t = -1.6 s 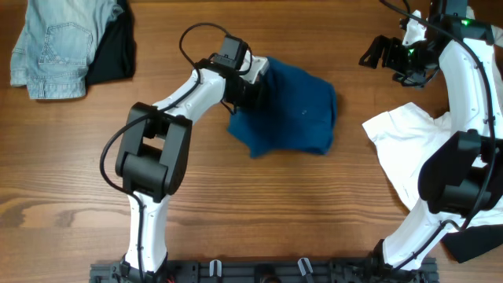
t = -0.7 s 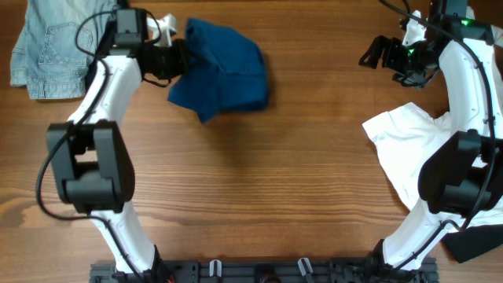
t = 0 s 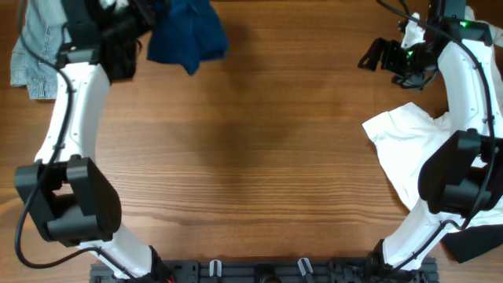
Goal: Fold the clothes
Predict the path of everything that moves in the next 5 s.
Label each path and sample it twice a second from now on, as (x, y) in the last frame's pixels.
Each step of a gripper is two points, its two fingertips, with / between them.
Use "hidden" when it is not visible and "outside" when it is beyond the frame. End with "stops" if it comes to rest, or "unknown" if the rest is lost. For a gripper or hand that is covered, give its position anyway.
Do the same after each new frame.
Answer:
blue shirt: (187, 31) (123, 15) (71, 3) (60, 8) (54, 24) (53, 34) (53, 37) (53, 39) stops
robot's left gripper: outside outside outside outside (43, 27)/(43, 12) (38, 56)/(36, 30) (11, 39)/(35, 12) (4, 5)/outside (27, 45)/(60, 30) (21, 27)/(57, 11) outside
robot's right gripper: (360, 66)/(392, 80) (358, 71)/(389, 85) (358, 72)/(389, 86) (355, 75)/(387, 89) (350, 75)/(381, 87) (350, 72)/(381, 86) (350, 69)/(381, 82) (350, 70)/(381, 83) (350, 71)/(381, 85) (353, 65)/(387, 74) (393, 51)/(445, 48)

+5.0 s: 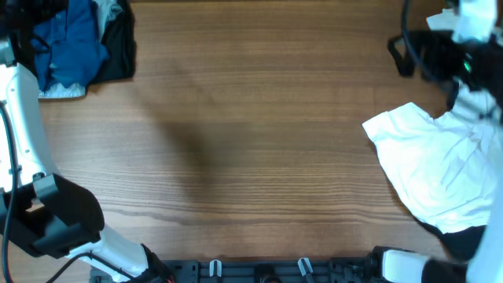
robot's left gripper: outside (21, 8)/outside (22, 8)/outside (22, 8)/outside (22, 9)/outside (22, 9)/outside (22, 9)/outside (22, 9)/outside (22, 9)/outside (61, 6)/outside (111, 4)/(159, 3)
robot's right gripper: (393, 51)/(445, 48) (407, 71)/(468, 65) (379, 49)/(439, 27) (349, 129)/(397, 111) (348, 149)/(397, 135) (345, 150)/(392, 136) (340, 155)/(383, 141) stops

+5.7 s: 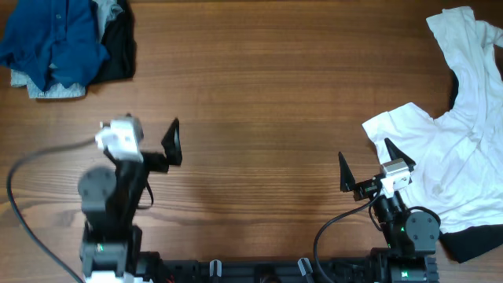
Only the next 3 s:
robot's left gripper: (131, 116)/(175, 121) (126, 138)/(170, 141) (123, 143)/(167, 145) (132, 148)/(173, 151) stops

